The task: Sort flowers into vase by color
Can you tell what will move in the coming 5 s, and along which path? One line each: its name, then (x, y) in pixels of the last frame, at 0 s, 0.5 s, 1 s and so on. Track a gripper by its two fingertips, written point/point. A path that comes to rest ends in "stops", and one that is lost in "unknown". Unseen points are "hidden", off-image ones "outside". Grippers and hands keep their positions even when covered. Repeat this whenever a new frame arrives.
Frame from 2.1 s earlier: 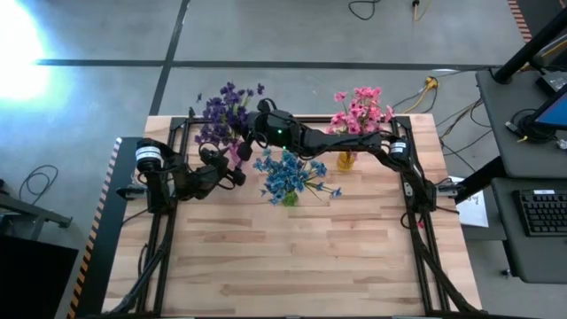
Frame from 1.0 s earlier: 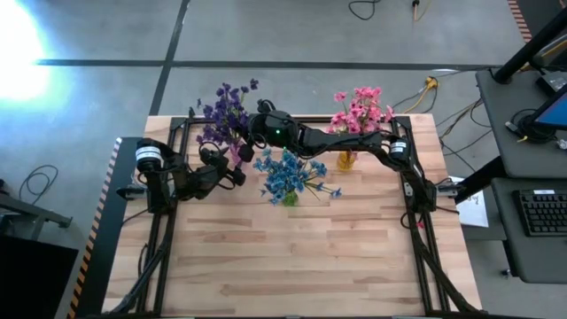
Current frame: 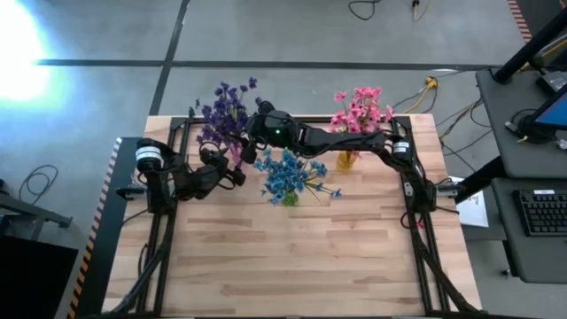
purple flower stem with large blossoms: (227, 115) (229, 115) (231, 115) (232, 112) (233, 112) (235, 111) (246, 110) (261, 109) (274, 112) (283, 118) (287, 118)
pink glass vase: (237, 156) (239, 154) (241, 153) (244, 151) (245, 150) (247, 149) stops
purple flower stem with small blossoms: (222, 121) (222, 120) (221, 119) (221, 116) (224, 115) (226, 114) (231, 110) stops
robot's right gripper: (231, 134)/(236, 122) (231, 135)/(238, 118) (232, 134)/(239, 116) (232, 133)/(240, 115) (232, 134)/(240, 116) (230, 144)/(238, 124) (234, 144)/(241, 123) (233, 142)/(240, 121) (228, 138)/(235, 115) (228, 124)/(236, 99) (234, 128)/(238, 99)

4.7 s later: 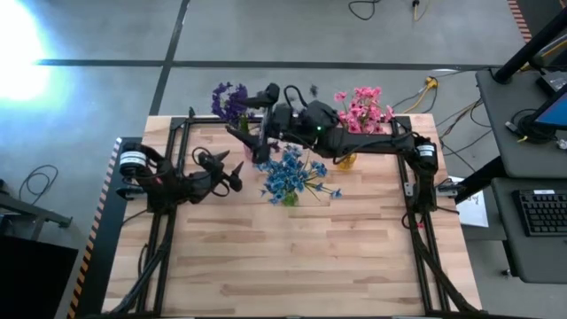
purple flower stem with large blossoms: (287, 121) (287, 117) (287, 115) (286, 114) (285, 113) (287, 111) (285, 114) (286, 116) (283, 115) (280, 114) (266, 121)
robot's left gripper: (230, 152)/(243, 161) (230, 153)/(243, 163) (238, 154)/(250, 167) (237, 139)/(252, 153) (247, 127)/(262, 143) (248, 117)/(263, 133) (252, 120)/(259, 128) (257, 126)/(257, 126) (251, 131)/(251, 131) (245, 129)/(245, 129) (244, 133)/(244, 133)
robot's right gripper: (229, 128)/(234, 101) (235, 127)/(240, 97) (231, 129)/(236, 101) (235, 125)/(239, 95) (237, 121)/(240, 91) (238, 123)/(239, 92) (238, 126)/(239, 95) (237, 127)/(238, 97) (245, 118)/(248, 92) (260, 122)/(263, 97) (293, 118)/(293, 86)

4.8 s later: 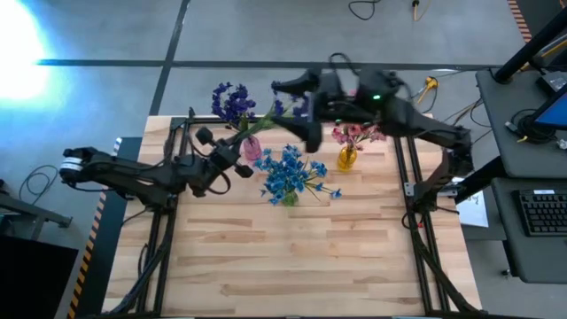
purple flower stem with large blossoms: (278, 113) (247, 133) (232, 149) (239, 161) (247, 174) (254, 171) (259, 169) (264, 160) (285, 121) (306, 82) (285, 74)
robot's left gripper: (245, 131)/(245, 131) (237, 137)/(237, 137) (230, 162)/(230, 162) (236, 176)/(236, 176) (252, 181)/(252, 181) (258, 178)/(258, 178) (266, 178)/(266, 178) (258, 160)/(261, 170) (239, 154)/(244, 172) (221, 144)/(231, 158) (217, 145)/(226, 159)
robot's right gripper: (270, 119)/(272, 90) (306, 147)/(302, 114) (294, 199)/(286, 169) (268, 204)/(264, 173) (243, 194)/(243, 164) (240, 194)/(239, 165) (239, 178)/(239, 169) (246, 168)/(246, 168) (275, 155)/(275, 155) (276, 98)/(276, 97) (261, 74)/(261, 73)

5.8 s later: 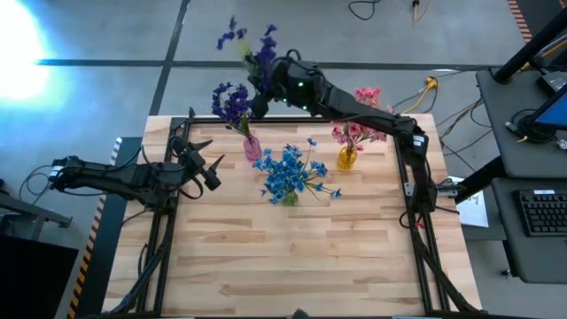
purple flower stem with large blossoms: (252, 62) (247, 73) (244, 83) (248, 85) (250, 85) (249, 85) (249, 86) (249, 86) (249, 87) (248, 88) (246, 91)
robot's left gripper: (213, 141)/(224, 154) (225, 151)/(234, 164) (232, 151)/(240, 163) (239, 145)/(248, 156) (242, 148)/(251, 157) (236, 142)/(251, 152) (241, 142)/(257, 153) (243, 142)/(259, 153) (245, 141)/(261, 151) stops
robot's right gripper: (249, 76)/(249, 76) (246, 90)/(246, 90) (244, 99)/(244, 98) (249, 99)/(249, 99) (249, 99)/(249, 99) (249, 100)/(249, 100) (249, 100)/(249, 100) (249, 100)/(249, 100) (249, 103)/(249, 102) stops

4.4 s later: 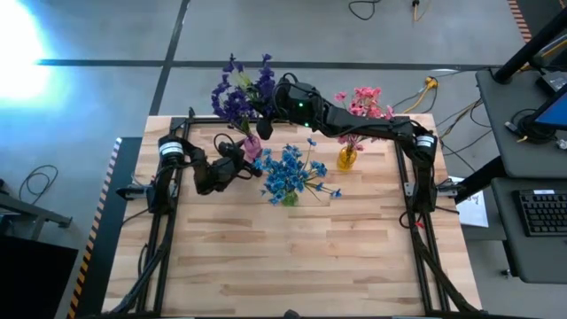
purple flower stem with large blossoms: (249, 88) (247, 91) (244, 94) (244, 94) (242, 96) (242, 98) (240, 101) (237, 103) (236, 107) (236, 110) (237, 113)
robot's right gripper: (249, 102)/(249, 102) (248, 104)/(248, 104) (247, 104)/(247, 103) (245, 107)/(245, 107) (243, 110)/(243, 110) (243, 112)/(243, 112) (242, 114)/(242, 114) (242, 115)/(242, 115) (241, 118)/(241, 118) (242, 120)/(242, 119) (240, 126)/(246, 115)

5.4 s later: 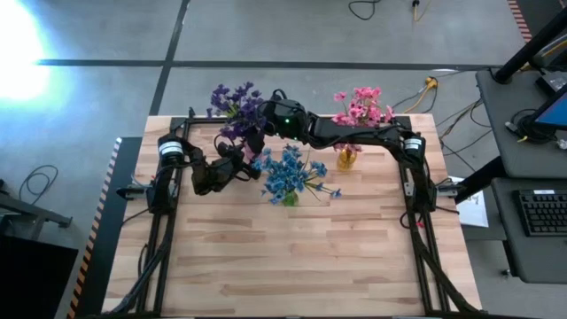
robot's right gripper: (240, 124)/(246, 112) (242, 120)/(244, 115) (242, 122)/(242, 121) (246, 120)/(246, 120) (246, 122)/(246, 122) (243, 127)/(246, 123) (243, 127)/(248, 118) (246, 123)/(246, 122) (245, 123)/(245, 122) (245, 125)/(245, 125) (245, 129)/(245, 129)

